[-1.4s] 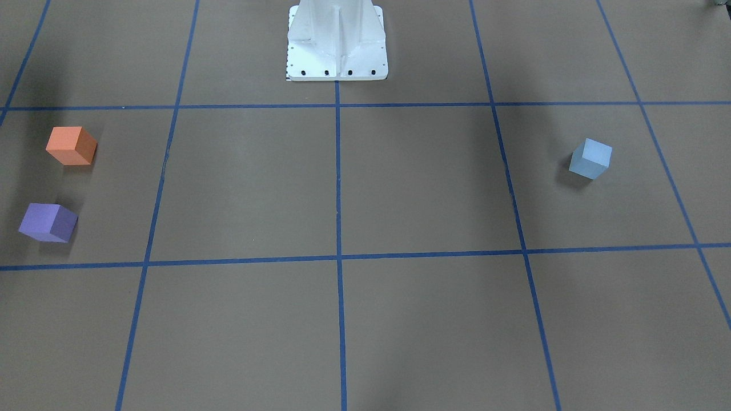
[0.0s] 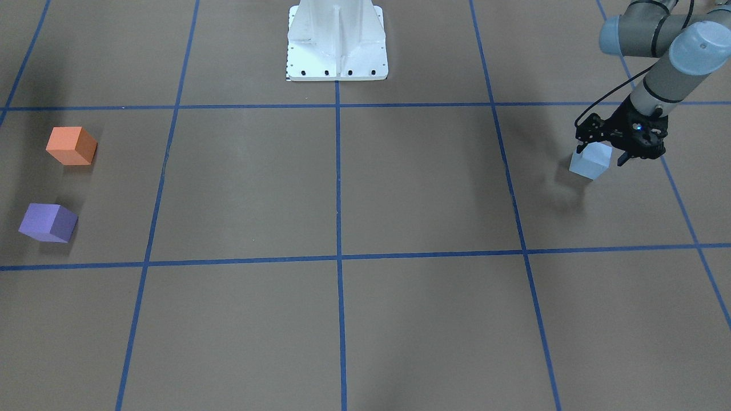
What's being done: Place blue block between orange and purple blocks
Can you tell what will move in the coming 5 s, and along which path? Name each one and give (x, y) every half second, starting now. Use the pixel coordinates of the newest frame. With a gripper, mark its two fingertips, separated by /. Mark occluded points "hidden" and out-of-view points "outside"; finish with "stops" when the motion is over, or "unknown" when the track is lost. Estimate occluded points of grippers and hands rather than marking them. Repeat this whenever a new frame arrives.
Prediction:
light blue block: (591, 159) (591, 159) (569, 161) (531, 166) (489, 171) (371, 180) (344, 185) (332, 187) stops
robot's left gripper: (615, 165)/(578, 153) (610, 165)/(574, 153) (599, 165)/(572, 156) (575, 164)/(552, 155) (497, 171)/(473, 163) (385, 177)/(359, 174) (348, 183)/(321, 183) (353, 187)/(316, 186) (369, 184)/(325, 180) (489, 189)/(444, 175) (644, 198)/(595, 179)
robot's right gripper: outside outside outside outside outside outside outside outside outside outside (69, 158)/(22, 163)

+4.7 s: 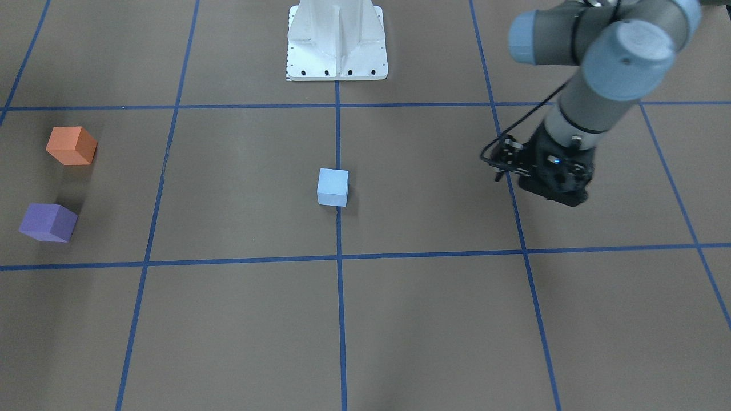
light blue block: (332, 187) (332, 187) (332, 187) (332, 187) (332, 187) (332, 187) (332, 187) (317, 192) (247, 202) (172, 196) (95, 185)
robot's left gripper: (543, 195)/(497, 178) (670, 193)/(621, 175) outside/(713, 156) outside outside outside outside outside outside outside outside
robot's right gripper: outside (132, 160)/(86, 164) (275, 147)/(230, 146) (337, 155)/(295, 151) (355, 178)/(315, 173) (351, 191)/(312, 188) (352, 188)/(313, 185) (339, 191)/(313, 189) (273, 200)/(244, 199) (144, 202)/(111, 203) (67, 182)/(36, 182)

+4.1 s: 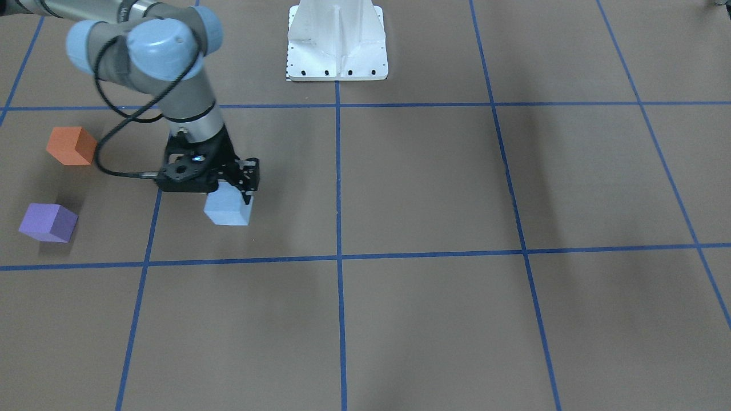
light blue block: (230, 204) (153, 193) (77, 183) (43, 176) (55, 175) (63, 175) stops
robot's right gripper: (247, 203)/(217, 202) (113, 197)/(81, 199) (63, 179)/(34, 179) (59, 174)/(33, 172) (77, 175)/(51, 172) (82, 176)/(56, 173) (82, 177)/(57, 175) (89, 175)/(49, 172) (53, 172)/(10, 174) outside outside

